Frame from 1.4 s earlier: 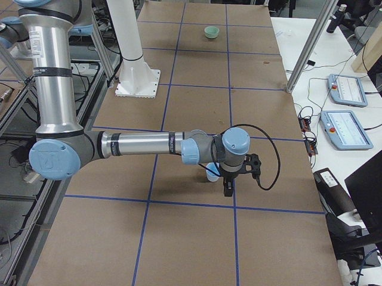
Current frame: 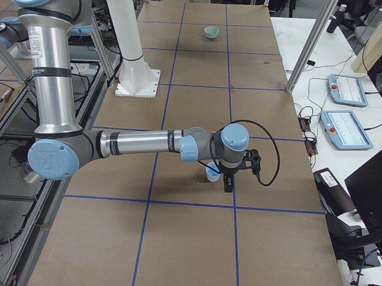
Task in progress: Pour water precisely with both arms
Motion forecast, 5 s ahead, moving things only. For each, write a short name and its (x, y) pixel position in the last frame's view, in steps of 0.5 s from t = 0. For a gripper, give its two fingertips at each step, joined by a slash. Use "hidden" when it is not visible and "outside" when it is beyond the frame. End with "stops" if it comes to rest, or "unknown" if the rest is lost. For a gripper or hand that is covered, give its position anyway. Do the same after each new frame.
pale green bowl: (211, 32) (211, 32) (211, 32) (211, 32) (211, 32) (212, 32) (218, 37) (227, 43) (223, 62) (217, 83) (218, 84)
robot's left gripper: outside (218, 8)/(218, 12) (216, 21)/(216, 26) (214, 27)/(214, 31) (213, 30)/(213, 33) (211, 31)/(211, 31) (221, 25)/(221, 26) (224, 45)/(224, 45) (214, 73)/(215, 73) (213, 80)/(214, 80) (216, 78)/(216, 79)

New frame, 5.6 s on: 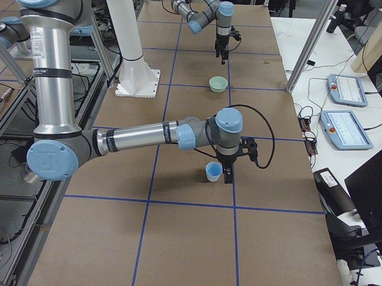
robot's left gripper: (218, 60)/(222, 66) (218, 49)/(223, 56) stops
robot's right gripper: (224, 163)/(227, 181) (207, 162)/(208, 179) (191, 171)/(188, 190) (191, 168)/(186, 187) (189, 176)/(184, 194) (195, 168)/(190, 184) (200, 154)/(195, 168) (204, 146)/(199, 159) (205, 154)/(200, 166) (206, 157)/(201, 170) (207, 161)/(202, 173)

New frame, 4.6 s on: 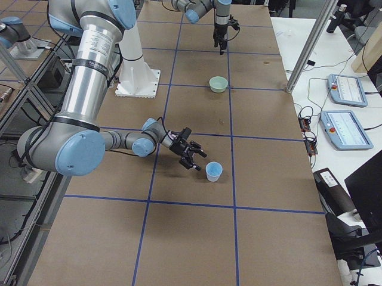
light blue cup: (214, 172) (214, 172) (214, 172) (214, 172) (214, 173) (214, 173) (214, 174) (215, 174) (216, 173) (217, 173) (223, 164)
robot's right gripper: (206, 159)/(201, 171) (208, 161)/(203, 173) (208, 163)/(203, 175) (211, 169)/(205, 180) (214, 168)/(208, 179) (216, 167)/(210, 178) (216, 170)/(210, 182) (217, 172)/(212, 184) (220, 171)/(215, 183) (221, 172)/(216, 183) (224, 173)/(220, 182)

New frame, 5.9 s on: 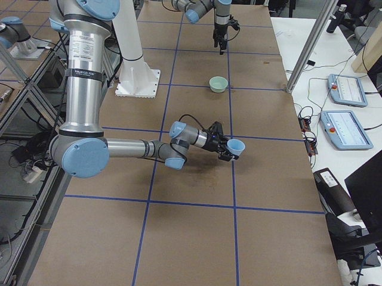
light blue cup: (235, 148) (231, 128) (228, 108) (224, 95) (219, 89) (213, 85) (207, 81) (206, 82) stops
robot's left gripper: (216, 49)/(221, 56) (216, 49)/(221, 56) (219, 43)/(223, 50) (223, 35)/(226, 42) (225, 28)/(227, 36) (226, 24)/(227, 32) stops
robot's right gripper: (236, 146)/(239, 156) (237, 115)/(243, 122) (223, 104)/(232, 111) (219, 95)/(228, 101) (209, 84)/(218, 89) (206, 79)/(214, 84) (205, 79)/(213, 84) (203, 81)/(211, 85) (202, 83)/(210, 87) stops

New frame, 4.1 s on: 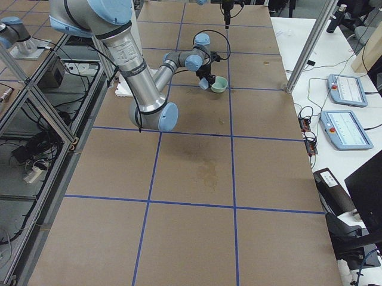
light blue cup: (204, 83) (204, 84) (204, 84) (207, 83) (213, 81) (218, 79) (225, 83) (231, 91) (231, 98) (224, 110) (211, 124)
robot's right gripper: (202, 83)/(209, 87) (201, 85)/(209, 89) (202, 84)/(210, 88) (203, 83)/(211, 87) (206, 81)/(213, 85) (213, 79)/(221, 83) (226, 84)/(232, 89) (230, 95)/(233, 101) (230, 101)/(230, 109) (225, 127)/(221, 136) (212, 131)/(207, 140)

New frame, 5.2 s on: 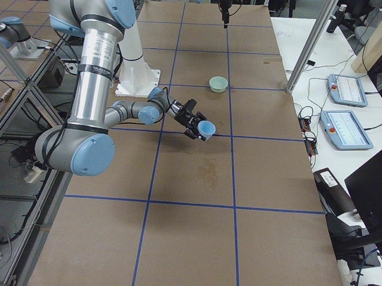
light blue cup: (205, 130) (194, 135) (191, 139) (189, 143) (187, 147) stops
robot's right gripper: (208, 132)/(203, 141) (199, 136)/(194, 145) (194, 143)/(189, 151) (193, 145)/(188, 154) (192, 147)/(187, 156) (192, 149)/(187, 157) (191, 147)/(185, 158) (190, 144)/(183, 156) (188, 144)/(182, 156) (187, 143)/(181, 155) (187, 138)/(181, 150)

